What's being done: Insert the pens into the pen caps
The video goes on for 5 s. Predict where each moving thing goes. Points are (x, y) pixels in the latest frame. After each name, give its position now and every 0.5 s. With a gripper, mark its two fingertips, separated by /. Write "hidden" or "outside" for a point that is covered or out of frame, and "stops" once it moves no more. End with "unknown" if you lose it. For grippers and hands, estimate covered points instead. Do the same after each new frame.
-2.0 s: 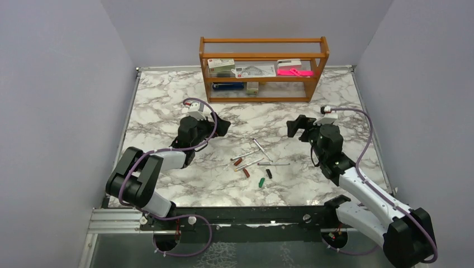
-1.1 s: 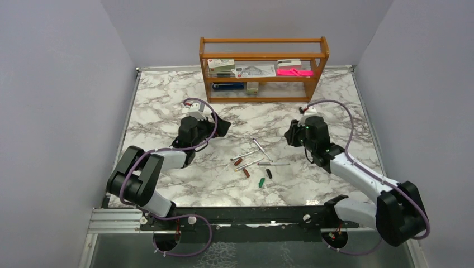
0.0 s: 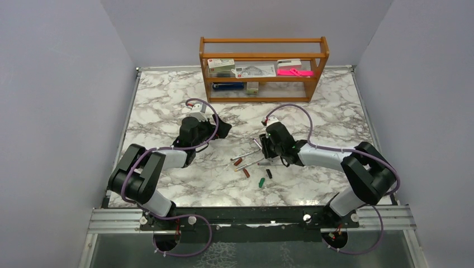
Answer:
white pen with green tip: (262, 150) (265, 148) (262, 138) (256, 139) (256, 138) (253, 134) (253, 131) (254, 129) (257, 133) (256, 145) (256, 146)
robot's left gripper: (217, 126)/(231, 125) (217, 126)/(231, 126) (230, 124)/(240, 124) (246, 128)/(251, 129) (252, 131)/(252, 131) (253, 130)/(253, 130) (253, 126)/(253, 126) (254, 124)/(254, 124) (249, 116)/(250, 125) (251, 130)/(248, 138) (259, 145)/(254, 151)
robot's right gripper: (263, 151)/(269, 148) (265, 149)/(266, 149) (263, 141)/(264, 140) (254, 140)/(255, 140) (254, 140)/(255, 139) (254, 137)/(265, 131) (253, 142)/(265, 134) (258, 140)/(259, 140) (263, 143)/(264, 142) (264, 160)/(265, 159) (263, 158)/(264, 157)

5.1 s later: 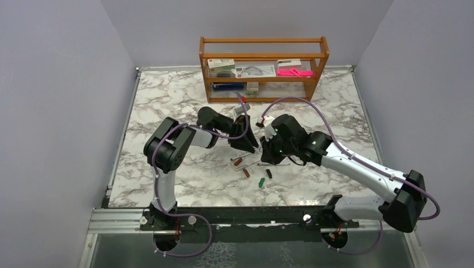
white pen with green tip: (256, 146) (255, 142) (254, 143) (253, 145) (252, 143) (251, 137) (261, 118) stops
robot's left gripper: (258, 146)/(255, 151) (257, 148)/(254, 153) (255, 152)/(255, 153) (259, 150)/(253, 157) (256, 153)/(256, 154) (259, 143)/(259, 143) (262, 120)/(262, 121) (266, 121)/(266, 123) (265, 119)/(265, 120) (268, 127)/(268, 128) (271, 117)/(268, 140)
robot's right gripper: (263, 158)/(264, 157) (263, 152)/(264, 151) (263, 153)/(264, 152) (262, 154)/(263, 153) (261, 156)/(262, 155) (266, 136)/(281, 129) (278, 125)/(290, 123) (270, 115)/(279, 112) (269, 111)/(276, 108) (261, 114)/(264, 113) (263, 102)/(264, 102)

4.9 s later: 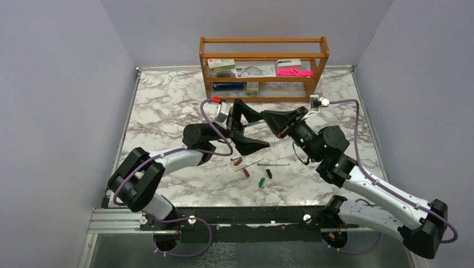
white pen with green tip: (260, 122) (267, 118) (261, 127) (247, 116) (232, 106) (230, 105) (230, 105) (230, 106) (230, 106) (231, 108) (239, 116)
green pen cap: (261, 182) (261, 182) (261, 182) (261, 182) (261, 182) (261, 182) hidden hidden hidden hidden (276, 124)
robot's left gripper: (271, 119)/(269, 143) (270, 126)/(266, 141) (271, 140)/(270, 141) (260, 125)/(260, 126) (240, 111)/(241, 111) (237, 110)/(238, 110) (237, 110)/(238, 111) (237, 111)/(238, 111) (237, 112)/(238, 112) (237, 113)/(238, 113) (247, 121)/(248, 122)
robot's right gripper: (262, 112)/(263, 111) (263, 115)/(265, 114) (256, 122)/(258, 121) (260, 127)/(273, 119) (256, 171)/(259, 169) (256, 178)/(267, 175) (258, 181)/(266, 179) (257, 181)/(262, 180) (255, 181)/(258, 180) (258, 172)/(260, 171) (275, 124)/(278, 124)

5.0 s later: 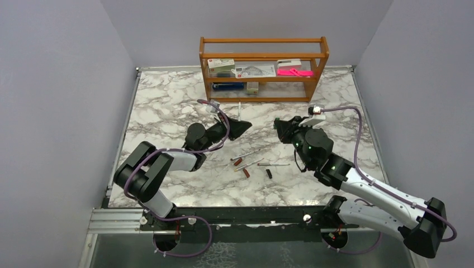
white pen with green tip: (239, 116) (255, 129) (263, 134) (264, 134) (264, 134) (264, 134) (264, 134) (263, 133) (266, 127) (269, 124) (270, 122)
green pen cap: (276, 124) (273, 115) (269, 113) (268, 113) (267, 114) (267, 115) (268, 116) (266, 119) (269, 115) (272, 113) (274, 111)
robot's left gripper: (251, 123)/(251, 123) (267, 140)/(267, 140) (273, 145)/(273, 145) (273, 146)/(273, 147) (273, 146)/(273, 147) (273, 146)/(273, 147) (273, 146)/(273, 146) (273, 145)/(273, 146) (277, 136)/(277, 137) (280, 133)/(280, 133) (280, 134)/(280, 135)
robot's right gripper: (277, 120)/(279, 120) (274, 109)/(276, 109) (270, 109)/(272, 109) (268, 110)/(270, 109) (268, 110)/(270, 110) (268, 112)/(270, 112) (268, 113)/(270, 113) (266, 117)/(268, 117) (268, 114)/(270, 114) (271, 112)/(272, 112) (272, 114)/(274, 114)

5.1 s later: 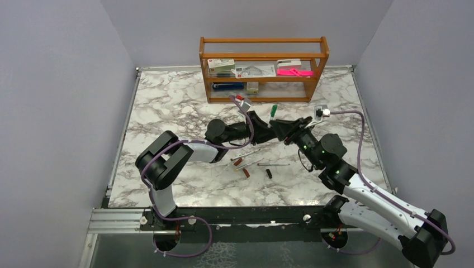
white pen with green tip: (270, 121) (250, 108) hidden hidden hidden (218, 132) stops
green pen cap: (274, 110) (252, 97) hidden hidden hidden (219, 122) stops
robot's left gripper: (280, 131)/(280, 132) (241, 120)/(242, 120) (219, 133)/(222, 133) (218, 132)/(222, 133) (225, 123)/(234, 125) (262, 145)/(266, 154) (279, 155)/(279, 164) (275, 160)/(275, 167) (277, 161)/(277, 163) (282, 159)/(282, 160) (290, 146)/(291, 147)
robot's right gripper: (270, 121)/(275, 120) (274, 140)/(284, 139) (270, 146)/(280, 145) (269, 147)/(279, 147) (267, 153)/(277, 153) (297, 133)/(304, 135) (300, 137)/(307, 139) (302, 140)/(309, 143) (302, 141)/(309, 143) (301, 140)/(309, 142) (294, 136)/(306, 139)

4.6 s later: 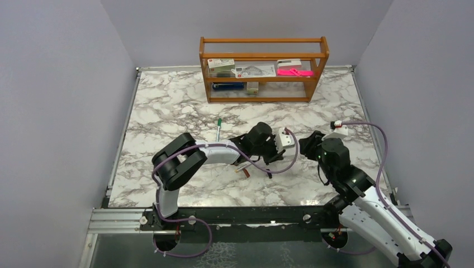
white pen with black tip: (276, 160) (278, 156) (280, 154) (282, 153) (281, 150) (262, 130) (244, 123) (241, 122) (240, 121) (244, 122) (256, 130)
black pen cap: (269, 174) (269, 174) (269, 174) (269, 174) (269, 174) (269, 174) (269, 174) (269, 174) (269, 174) (269, 159) (273, 137)
robot's left gripper: (283, 158)/(283, 159) (291, 145)/(291, 146) (292, 143)/(292, 145) (292, 144)/(294, 149) (294, 148)/(294, 149) (256, 126)/(257, 126) (249, 123)/(250, 124) (246, 122)/(247, 122) (245, 121)/(246, 122) (246, 122)/(247, 123) (262, 132)/(262, 133)
robot's right gripper: (301, 139)/(309, 142) (294, 135)/(305, 138) (294, 132)/(295, 133) (290, 135)/(292, 135) (288, 134)/(292, 134) (281, 141)/(293, 141) (266, 163)/(277, 160) (263, 169)/(271, 167) (265, 171)/(270, 169) (267, 166)/(269, 166) (279, 125)/(280, 125)

